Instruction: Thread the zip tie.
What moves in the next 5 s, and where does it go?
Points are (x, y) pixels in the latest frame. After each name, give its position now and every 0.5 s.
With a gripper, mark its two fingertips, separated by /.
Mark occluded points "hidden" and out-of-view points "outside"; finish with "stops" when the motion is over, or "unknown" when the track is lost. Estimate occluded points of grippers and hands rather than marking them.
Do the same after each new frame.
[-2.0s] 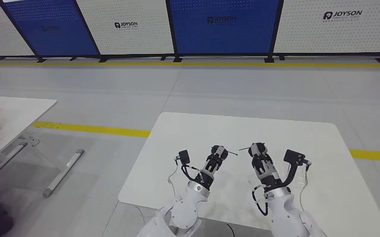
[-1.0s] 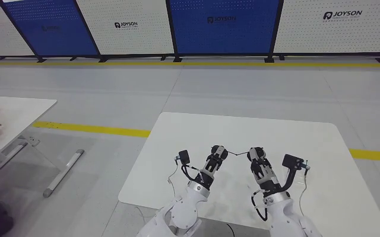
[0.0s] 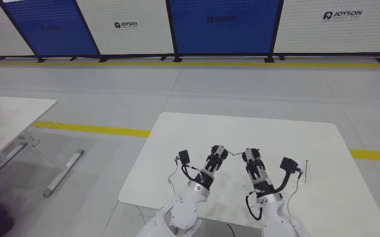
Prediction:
robot's right gripper: (246, 149)/(246, 149) (244, 149)/(244, 149) (247, 148)/(247, 148) (256, 146)/(256, 146) (249, 144)/(249, 144) (248, 144)/(248, 144) (250, 143)/(251, 143) (250, 144)/(250, 144) (249, 146)/(249, 146) stops

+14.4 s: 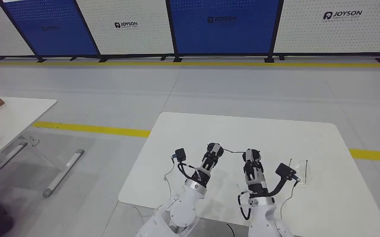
black zip tie: (246, 152) (245, 152) (244, 152) (243, 152) (241, 151) (241, 151) (244, 152) (244, 155) (243, 155) (242, 155) (236, 155)
robot's right gripper: (248, 149)/(248, 149) (247, 149)/(248, 149) (245, 150)/(245, 150) (242, 149)/(242, 149) (242, 148)/(242, 149) (243, 148)/(243, 148) (246, 149)/(246, 149) (242, 148)/(248, 152) (237, 151)/(243, 153) (239, 151)/(239, 151) (231, 152)/(231, 152)

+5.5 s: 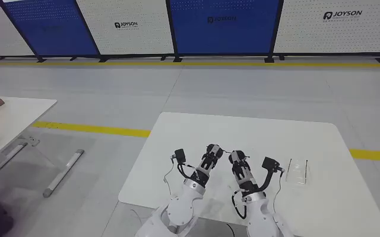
robot's left gripper: (218, 143)/(218, 143) (219, 144)/(219, 144) (219, 144)/(219, 144) (219, 149)/(222, 143) (222, 148)/(226, 145) (224, 147)/(226, 146) (225, 147)/(225, 147) (226, 147)/(226, 147) (221, 150)/(228, 144) (219, 151)/(228, 144) (225, 147)/(225, 147)

